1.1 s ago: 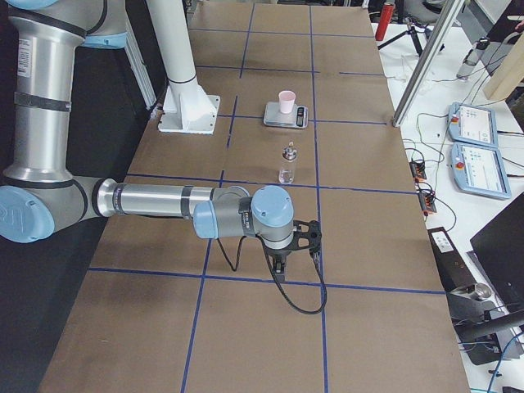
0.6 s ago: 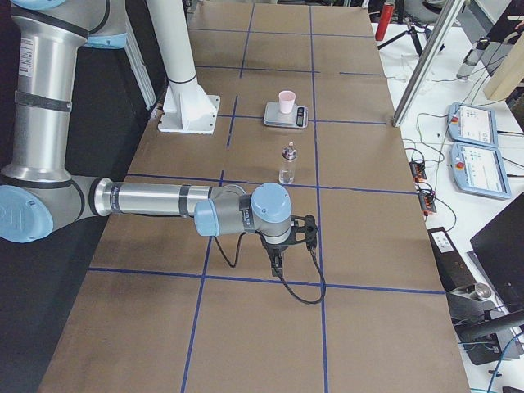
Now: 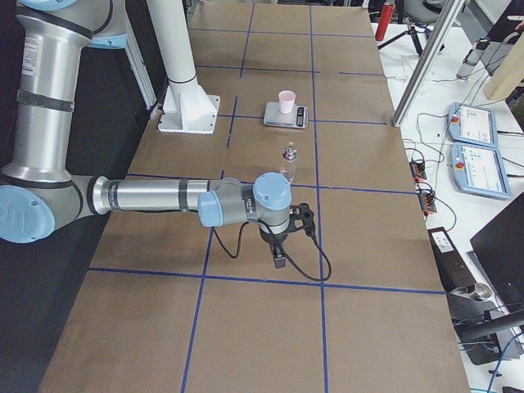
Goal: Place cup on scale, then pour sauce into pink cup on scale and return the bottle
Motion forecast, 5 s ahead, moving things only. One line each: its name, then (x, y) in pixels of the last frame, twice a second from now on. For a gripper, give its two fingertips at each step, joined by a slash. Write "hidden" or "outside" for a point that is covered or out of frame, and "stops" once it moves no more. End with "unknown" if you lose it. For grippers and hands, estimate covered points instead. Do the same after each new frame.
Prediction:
black robot gripper: (280, 267)/(279, 264) (275, 274)/(274, 271) (270, 280)/(268, 277) (265, 287)/(263, 284) stops

